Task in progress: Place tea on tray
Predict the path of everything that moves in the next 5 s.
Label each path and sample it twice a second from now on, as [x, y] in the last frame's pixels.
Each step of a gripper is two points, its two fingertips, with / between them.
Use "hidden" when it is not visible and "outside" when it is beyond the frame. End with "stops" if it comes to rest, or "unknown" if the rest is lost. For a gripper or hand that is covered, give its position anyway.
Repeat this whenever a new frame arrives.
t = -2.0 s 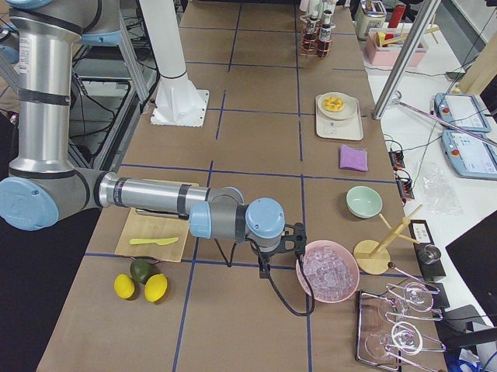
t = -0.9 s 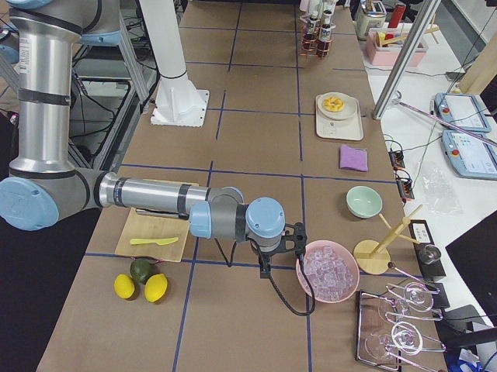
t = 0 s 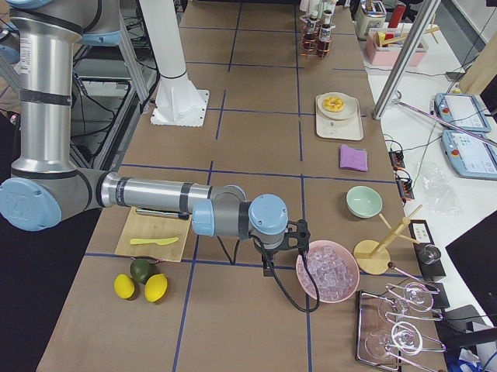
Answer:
dark tea bottle with white cap: [310, 33] [310, 33] [310, 33] [310, 33] [310, 33] [310, 33] [310, 33] [310, 33] [311, 25] [310, 16] [306, 9]
robot's left gripper: outside outside outside outside/[301, 4] [309, 6]/[309, 13] [312, 10]/[312, 16] [314, 12]/[314, 18] [315, 14]/[315, 17] [316, 10]/[316, 12] outside outside
robot's right gripper: [268, 239]/[268, 267] [270, 232]/[272, 260] [271, 229]/[274, 257] [272, 227]/[275, 256] [274, 226]/[277, 254] [277, 224]/[280, 252] stops

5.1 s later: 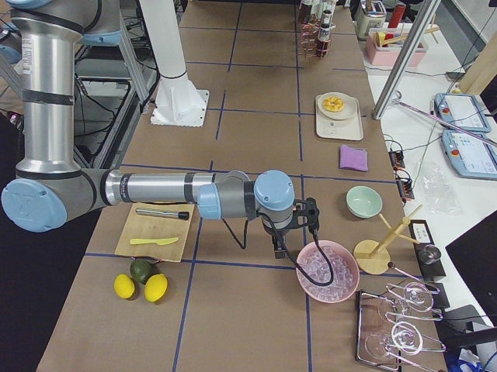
dark tea bottle with white cap: [305, 7] [298, 15] [289, 39] [280, 66] [273, 86] [273, 90] [273, 94] stops
robot's left gripper: outside outside [290, 24]/[291, 27] [280, 53]/[280, 56] [279, 69]/[280, 72] [279, 73]/[279, 76] [279, 75]/[279, 79] [277, 74]/[278, 80] [275, 69]/[276, 78] [279, 51]/[278, 61] [285, 27]/[283, 38]
robot's right gripper: [277, 223]/[280, 251] [277, 222]/[280, 250] [276, 223]/[279, 251] [276, 223]/[280, 251] [276, 222]/[280, 251] [276, 222]/[280, 251] [276, 223]/[280, 251] [277, 222]/[280, 251] [277, 221]/[281, 249] [282, 210]/[288, 238] [302, 175]/[308, 201]

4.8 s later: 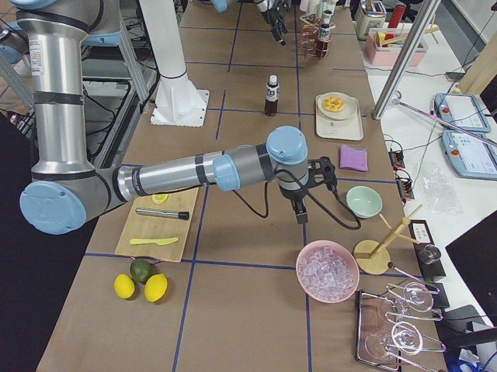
dark tea bottle with white cap: [271, 97] [271, 97] [271, 97] [271, 97] [271, 97] [271, 97] [271, 97] [271, 97] [272, 97] [274, 96] [284, 91]
robot's left gripper: [285, 34]/[283, 45] [282, 16]/[280, 27] [279, 3]/[275, 14] outside/[273, 8] outside/[271, 3] stops
robot's right gripper: [294, 192]/[301, 218] [306, 138]/[311, 160] [295, 92]/[295, 112] [277, 68]/[275, 84] [272, 67]/[271, 80] [274, 67]/[273, 79] [274, 72]/[274, 82] [273, 75]/[272, 84] [272, 77]/[272, 84] [273, 78]/[273, 82] [284, 72]/[283, 76]

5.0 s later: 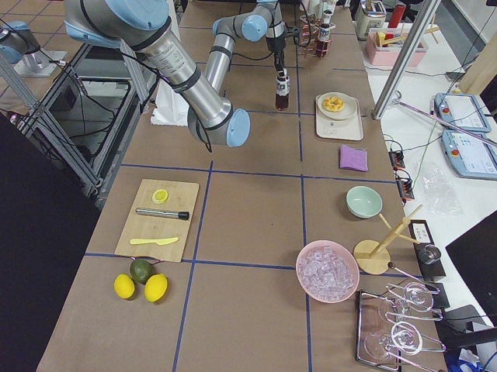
dark tea bottle with white cap: [283, 91] [311, 95] [331, 106] [341, 113] [341, 116] stops
robot's left gripper: outside/[270, 4] outside/[270, 4] outside/[271, 4] outside/[271, 4] outside/[271, 4] outside/[271, 4] outside/[272, 4] outside/[272, 4] outside/[272, 2] outside outside
robot's right gripper: [282, 72]/[282, 76] [311, 75]/[311, 79] [339, 87]/[339, 92] [345, 95]/[346, 99] [345, 96]/[346, 101] [344, 96]/[344, 100] [343, 94]/[344, 103] [343, 85]/[345, 98] [325, 86]/[328, 101] [303, 115]/[309, 133] [294, 181]/[303, 205]

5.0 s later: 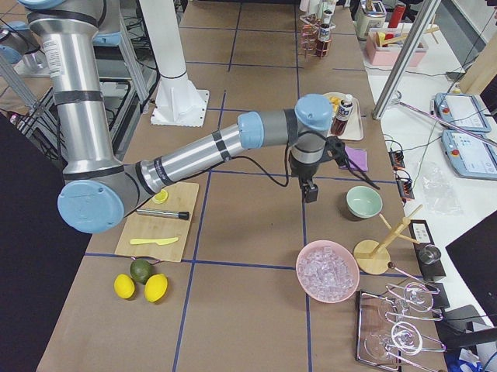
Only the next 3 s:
robot's right gripper: [294, 177]/[304, 200] [277, 236]/[283, 265] [268, 251]/[269, 281] [273, 252]/[272, 282] stops

